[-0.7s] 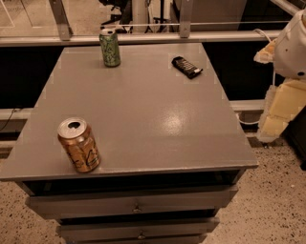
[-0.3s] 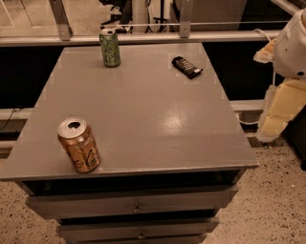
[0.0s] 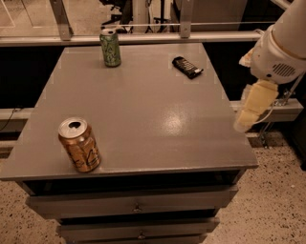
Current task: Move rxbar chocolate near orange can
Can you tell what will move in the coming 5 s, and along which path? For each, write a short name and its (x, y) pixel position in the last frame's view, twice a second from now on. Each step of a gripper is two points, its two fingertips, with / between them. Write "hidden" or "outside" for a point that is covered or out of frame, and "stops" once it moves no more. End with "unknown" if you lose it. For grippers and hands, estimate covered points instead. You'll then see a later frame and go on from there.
black rxbar chocolate bar: (187, 67) (187, 67) (187, 67) (187, 67) (187, 67) (187, 67) (187, 67) (186, 67) (180, 67) (171, 67) (166, 77)
robot gripper with yellow fingers: (240, 129)/(240, 62) (217, 117)/(224, 61) (202, 101)/(215, 55) (192, 86)/(211, 48) (185, 77)/(208, 48) (181, 80)/(202, 54) (181, 78)/(196, 60) (182, 74)/(189, 66) (180, 71)/(184, 65) (175, 67)/(177, 63) (172, 76)/(174, 71)

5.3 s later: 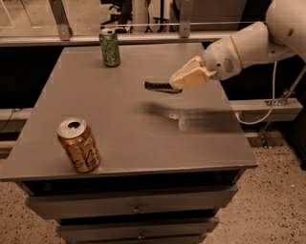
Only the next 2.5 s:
black rxbar chocolate bar: (163, 87) (154, 119) (142, 138) (134, 147) (132, 152) (131, 156)
robot gripper with yellow fingers: (172, 85)/(173, 80) (164, 117)/(164, 111) (152, 135)/(152, 129) (146, 146)/(144, 132) (150, 157)/(144, 122) (155, 167)/(144, 112)

